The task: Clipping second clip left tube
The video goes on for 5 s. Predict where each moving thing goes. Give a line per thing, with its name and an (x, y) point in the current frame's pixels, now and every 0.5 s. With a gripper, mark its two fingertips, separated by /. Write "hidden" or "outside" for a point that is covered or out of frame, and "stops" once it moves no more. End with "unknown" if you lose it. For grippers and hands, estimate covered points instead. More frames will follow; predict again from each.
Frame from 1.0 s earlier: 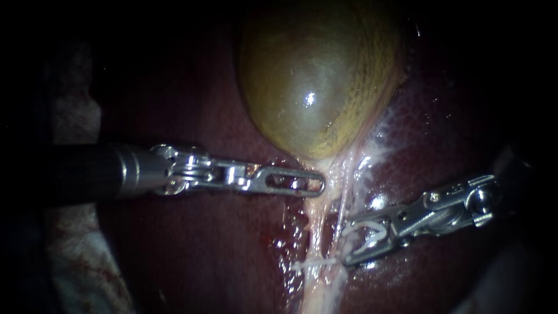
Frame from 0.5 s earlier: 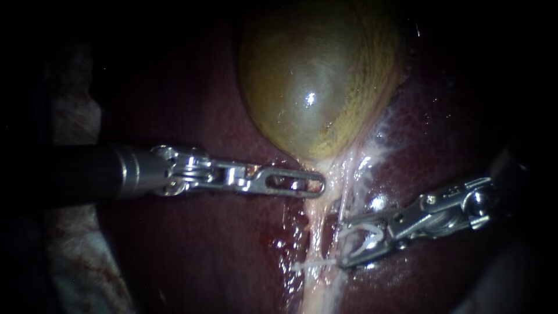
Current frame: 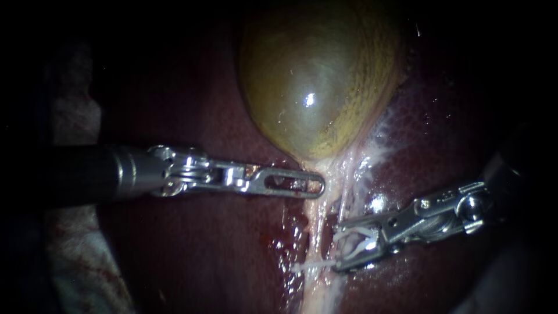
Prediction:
white surgical clip: (357, 242) (356, 242) (353, 238) (350, 234) (340, 240) (330, 246) (324, 249) (320, 252) (315, 256) stops
right gripper: (336, 228)/(334, 269) (336, 227)/(333, 268) (333, 223)/(330, 263) (330, 219)/(328, 259) (322, 224)/(316, 264) (314, 230)/(304, 269) (308, 234)/(298, 274) (298, 238)/(296, 276) (290, 248)/(292, 275) (285, 254)/(287, 268) (283, 252)/(286, 266)

